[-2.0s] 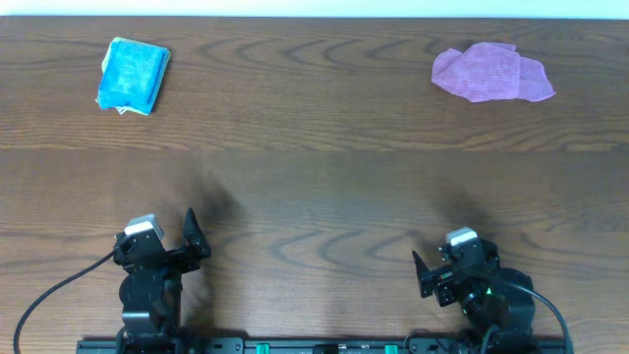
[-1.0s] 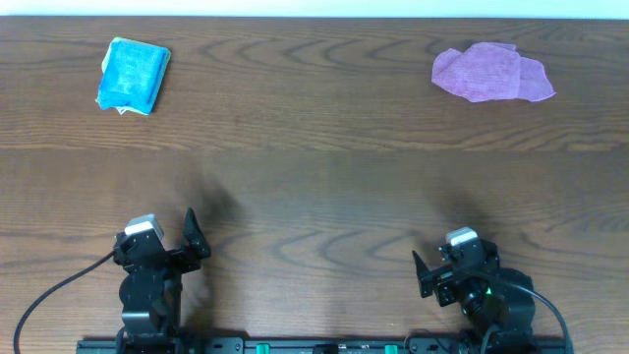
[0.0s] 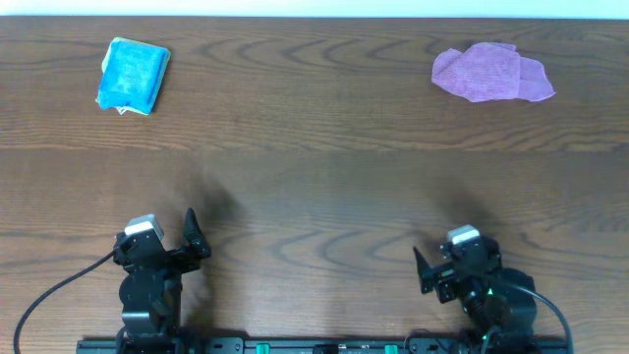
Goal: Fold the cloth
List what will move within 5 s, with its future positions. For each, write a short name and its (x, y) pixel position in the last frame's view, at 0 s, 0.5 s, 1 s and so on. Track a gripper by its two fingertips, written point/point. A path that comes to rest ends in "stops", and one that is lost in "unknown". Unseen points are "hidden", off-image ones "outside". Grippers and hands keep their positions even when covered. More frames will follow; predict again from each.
purple cloth: (490, 73) (490, 73) (490, 73) (490, 73) (490, 73) (490, 73) (490, 73) (481, 76) (371, 97) (316, 147) (316, 158)
robot's right gripper: (416, 247)/(464, 230) (461, 193)/(508, 201) (459, 134)/(503, 151) (415, 124)/(453, 128) (465, 83)/(507, 102) (474, 56)/(515, 73) (467, 77)/(494, 88) (460, 92)/(460, 92) (353, 60)/(353, 60) (339, 83)/(394, 55) (332, 150)/(365, 136)

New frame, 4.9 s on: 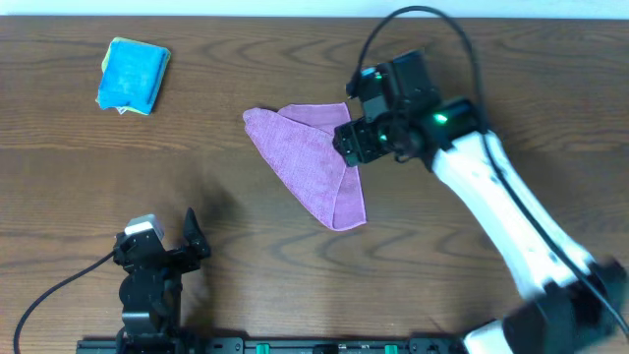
purple cloth: (316, 158) (316, 158) (316, 158) (316, 158) (316, 159) (317, 158) (301, 168) (298, 169) (296, 170) (294, 170) (305, 161)
robot's right gripper: (334, 146)/(371, 130) (332, 167)/(356, 157) (329, 159)/(349, 150) (338, 156)/(342, 154) (342, 158)/(342, 158) (330, 148)/(330, 148) (256, 219)/(267, 208) (286, 155)/(289, 153) (307, 100)/(307, 100) (315, 119)/(315, 119) (343, 113)/(343, 113)

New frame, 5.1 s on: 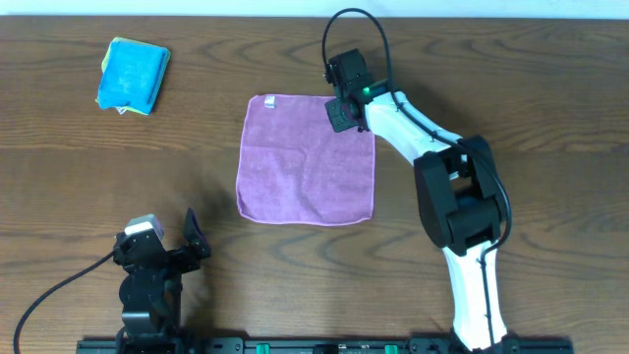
robot's left gripper: (142, 225)/(190, 212) (142, 225)/(190, 212) (142, 225)/(190, 211) (166, 221)/(211, 213) (189, 208)/(226, 205) (213, 198)/(245, 176) (230, 231)/(257, 205) (225, 221)/(250, 200) (238, 212)/(252, 198) (247, 206)/(247, 206) (248, 207)/(248, 206)
robot's right gripper: (347, 112)/(347, 112) (341, 97)/(366, 89) (356, 170)/(406, 149) (376, 271)/(419, 247) (350, 248)/(393, 227) (354, 205)/(394, 204) (375, 197)/(405, 206) (367, 199)/(394, 208) (368, 198)/(393, 207) (374, 214)/(394, 223) (357, 217)/(368, 224)

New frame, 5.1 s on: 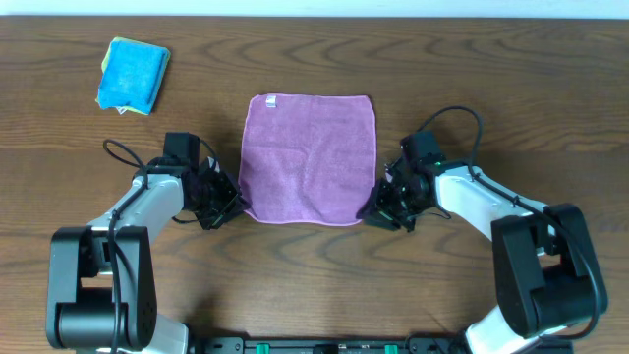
purple cloth: (308, 159) (310, 165) (315, 142) (313, 133) (313, 105) (314, 119) (314, 124) (314, 124) (314, 124) (313, 127) (314, 130)
robot's left gripper: (248, 207)/(248, 206) (252, 215)/(252, 215) (254, 172)/(254, 172) (242, 137)/(242, 137) (251, 70)/(251, 69) (254, 115)/(255, 114) (240, 131)/(259, 115) (252, 110)/(253, 110) (254, 112)/(255, 112) stops
robot's right gripper: (359, 217)/(364, 221) (368, 225)/(368, 225) (378, 172)/(378, 172) (368, 129)/(368, 129) (365, 75)/(365, 75) (369, 124)/(369, 124) (361, 106)/(384, 124) (373, 87)/(373, 87) (368, 122)/(368, 122) (369, 140)/(369, 140) (368, 140)/(368, 140)

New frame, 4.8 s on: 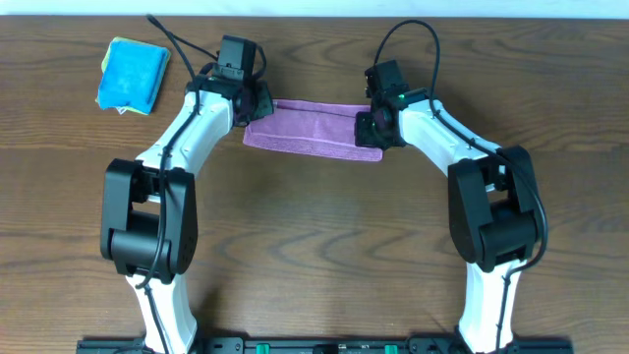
purple cloth: (313, 129) (314, 131) (314, 133) (313, 134) (335, 131) (362, 128) (349, 132) stops
robot's left gripper: (255, 108)/(256, 107) (259, 129)/(260, 129) (257, 137)/(258, 137) (257, 137)/(258, 137) (251, 136)/(252, 135) (194, 87)/(195, 87) (195, 90)/(196, 90) (195, 90)/(196, 90) (186, 94)/(205, 85) (237, 116)/(273, 100) (292, 132)/(326, 122)
robot's right gripper: (368, 139)/(368, 139) (364, 136)/(378, 137) (379, 125)/(405, 134) (363, 131)/(387, 138) (365, 141)/(365, 141) (423, 112)/(423, 112) (341, 139)/(341, 139) (335, 121)/(335, 121) (293, 129)/(297, 128) (376, 108)/(376, 108) (383, 125)/(383, 125)

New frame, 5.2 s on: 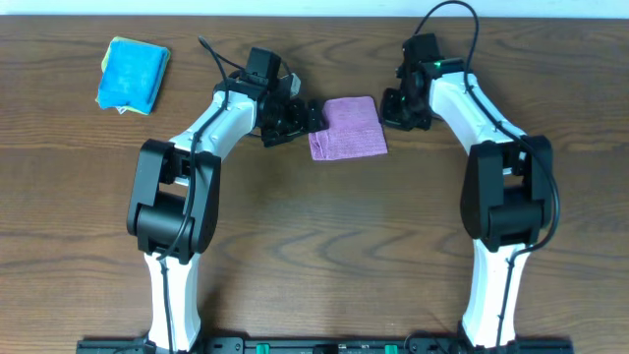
purple cloth: (347, 129) (347, 129) (347, 129) (342, 129) (336, 130) (227, 33) (102, 29) (105, 32) (112, 37) (127, 48) (125, 60)
robot's left gripper: (294, 137)/(327, 126) (296, 136)/(329, 125) (300, 138)/(333, 126) (312, 144)/(332, 134) (312, 133)/(313, 133) (176, 19)/(176, 18) (96, 34)/(96, 34) (100, 39)/(100, 38) (105, 39)/(105, 38) (124, 63)/(123, 60) (128, 98)/(120, 68)
robot's right gripper: (390, 122)/(390, 122) (387, 116)/(387, 116) (375, 121)/(375, 121) (365, 123)/(365, 123) (376, 123)/(376, 123) (384, 119)/(384, 119) (377, 120)/(377, 120) (364, 130)/(364, 130) stops

